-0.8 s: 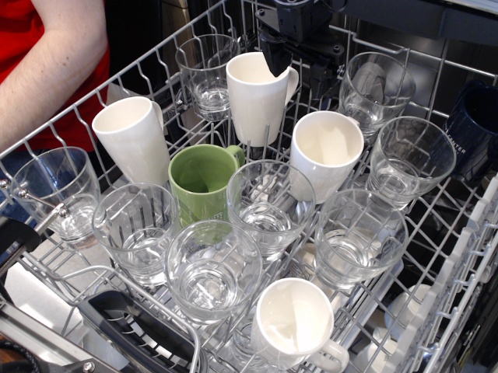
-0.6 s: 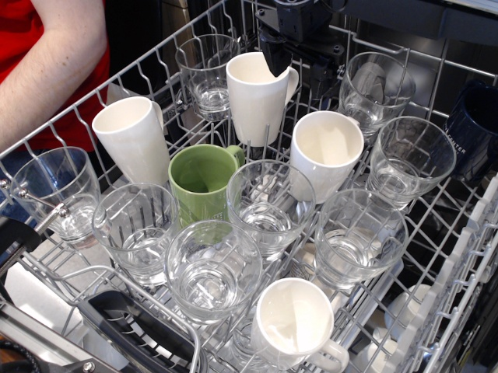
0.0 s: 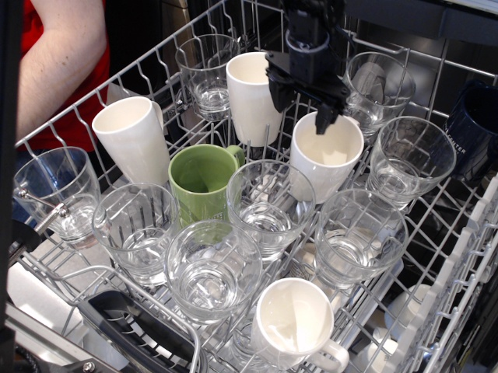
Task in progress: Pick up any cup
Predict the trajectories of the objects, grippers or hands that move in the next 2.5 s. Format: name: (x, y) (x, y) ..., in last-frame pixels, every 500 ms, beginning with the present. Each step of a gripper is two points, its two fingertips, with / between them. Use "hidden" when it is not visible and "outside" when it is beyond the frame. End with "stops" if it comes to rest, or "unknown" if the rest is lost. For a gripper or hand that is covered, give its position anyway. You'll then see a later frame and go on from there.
white ceramic mug: (324, 156) (324, 156) (324, 156) (334, 152) (336, 136) (352, 99)
black robot gripper: (280, 111)/(320, 134) (291, 118)/(332, 139) (291, 130)/(331, 148) (299, 133)/(318, 140) (299, 116)/(315, 121) (310, 75)/(328, 81)

